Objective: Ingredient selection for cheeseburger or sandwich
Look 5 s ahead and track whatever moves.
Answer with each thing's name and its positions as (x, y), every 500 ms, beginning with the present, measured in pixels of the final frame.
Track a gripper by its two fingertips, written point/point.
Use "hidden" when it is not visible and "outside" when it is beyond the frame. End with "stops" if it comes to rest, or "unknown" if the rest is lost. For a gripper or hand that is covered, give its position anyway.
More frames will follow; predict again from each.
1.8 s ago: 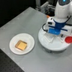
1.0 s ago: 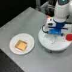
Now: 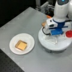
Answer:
plain bread slice: (47, 25) (45, 26) (44, 27) stops
red tomato slice: (70, 34) (69, 32) (68, 30) stops
gripper: (52, 35)/(61, 34) (52, 35)/(61, 34) (52, 36)/(61, 33) (52, 36)/(61, 33) (53, 36)/(61, 33) (53, 36)/(62, 34) (54, 32)/(64, 30) (53, 30)/(64, 30) (51, 27)/(62, 29) (46, 22)/(57, 25) (44, 18)/(54, 20)

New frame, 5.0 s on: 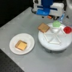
gripper: (44, 18)/(54, 20) (42, 16)/(51, 18) (41, 14)/(49, 15) (40, 13)/(48, 13) (37, 17)/(43, 16) (35, 22)/(40, 20) (37, 23)/(40, 20) (37, 24)/(40, 21) (38, 26)/(41, 22) (39, 26)/(41, 22) (40, 26)/(42, 22)

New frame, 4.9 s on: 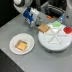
plain bread slice: (44, 28) (44, 28) (44, 28) (44, 28) (44, 28) (44, 28) (44, 27) (44, 26) (43, 24) (39, 22) (36, 20)
gripper: (40, 26)/(42, 22) (41, 27)/(42, 22) (42, 27)/(43, 22) (42, 27)/(43, 22) (42, 28)/(43, 23) (41, 28)/(43, 23) (42, 27)/(42, 25) (42, 26)/(42, 25) (41, 24)/(41, 23) (37, 22)/(38, 21) (34, 19)/(34, 19)

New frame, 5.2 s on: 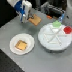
plain bread slice: (35, 20) (32, 24) (26, 30) (22, 35) (21, 37) (19, 37) (16, 37) (16, 38) (17, 40) (18, 40) (18, 41)
gripper: (33, 19)/(33, 19) (30, 23)/(31, 23) (24, 30)/(24, 29) (19, 34)/(20, 34) (18, 36)/(19, 36) (17, 38)/(17, 38) (14, 36)/(15, 36) (14, 38)/(14, 38) (15, 39)/(15, 39) (16, 40)/(16, 40) (16, 40)/(17, 40)

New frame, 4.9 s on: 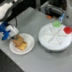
plain bread slice: (18, 41) (18, 41) (19, 42) (19, 42) (19, 42) (19, 42) (19, 42) (20, 42) (21, 44) stops
gripper: (16, 40)/(17, 40) (16, 40)/(17, 40) (17, 41)/(17, 41) (17, 41)/(17, 41) (17, 41)/(17, 41) (17, 41)/(18, 41) (17, 41)/(18, 41) (17, 41)/(18, 41) (15, 42)/(19, 41) (13, 39)/(17, 38) (9, 33)/(14, 33)

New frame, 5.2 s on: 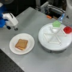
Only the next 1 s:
gripper: (10, 29)/(16, 30) (25, 26)/(34, 28) (39, 19)/(48, 23)

